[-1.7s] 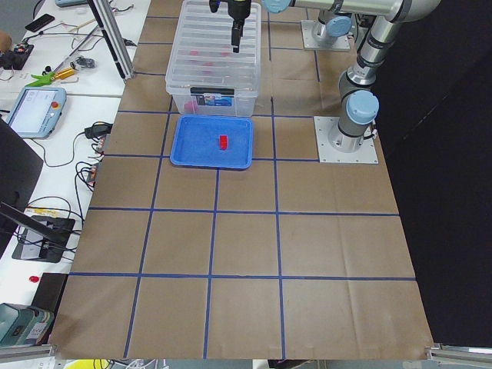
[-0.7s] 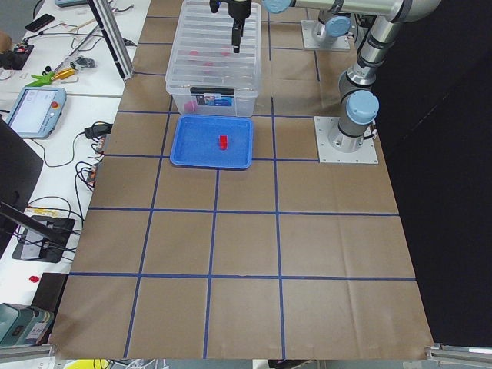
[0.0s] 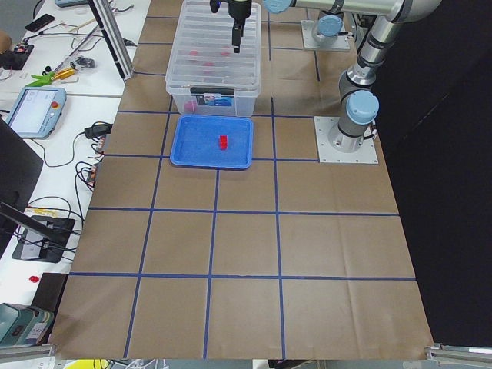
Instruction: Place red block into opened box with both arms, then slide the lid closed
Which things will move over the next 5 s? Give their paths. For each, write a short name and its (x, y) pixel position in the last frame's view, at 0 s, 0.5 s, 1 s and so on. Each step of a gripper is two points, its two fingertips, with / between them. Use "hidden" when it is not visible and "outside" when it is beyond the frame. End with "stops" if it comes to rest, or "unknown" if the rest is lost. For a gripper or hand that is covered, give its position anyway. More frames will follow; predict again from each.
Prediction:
red block: (223, 142) (223, 142) (223, 142) (223, 142) (223, 142) (223, 142) (223, 142) (223, 142) (223, 142) (222, 129) (221, 114)
clear ribbed box lid: (217, 41) (217, 40) (217, 37) (218, 29) (219, 22) (220, 16) (220, 11) stops
robot's left gripper: (237, 53)/(240, 38) (237, 53)/(240, 39) (237, 53)/(240, 39) (235, 53)/(240, 39) (228, 64)/(241, 51) (221, 88)/(242, 81) (215, 116)/(237, 113) (215, 132)/(235, 130) (216, 141)/(234, 140) (217, 142)/(229, 141) (219, 128)/(227, 127)
robot's right gripper: outside (233, 4)/outside (234, 7)/outside (234, 2)/outside outside outside outside outside outside outside outside

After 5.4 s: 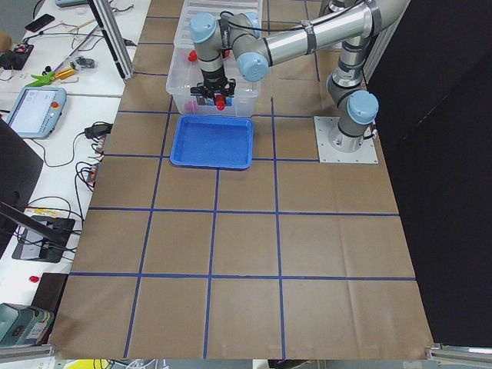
red block: (220, 102) (216, 89) (213, 76) (218, 87) hidden hidden hidden hidden hidden hidden hidden
robot's left gripper: (217, 104)/(225, 103) (214, 75)/(222, 73) (211, 80)/(218, 79) (218, 94)/(225, 93) (217, 95)/(228, 94) (212, 73)/(231, 68) (216, 49)/(236, 40) (217, 46)/(234, 34) (223, 48)/(231, 34) (231, 50)/(232, 35) (237, 52)/(237, 37)

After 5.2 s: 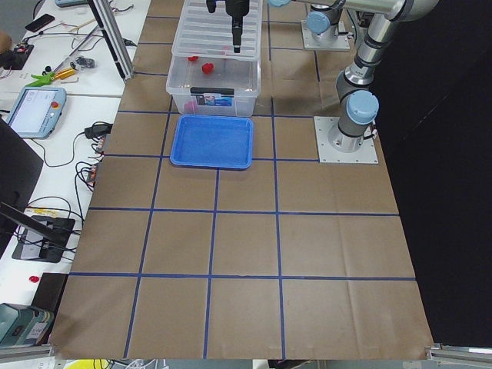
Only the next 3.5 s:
clear ribbed box lid: (220, 16) (219, 21) (218, 27) (217, 33) (217, 37) stops
robot's right gripper: outside outside outside (232, 3)/outside (231, 5)/outside outside outside outside

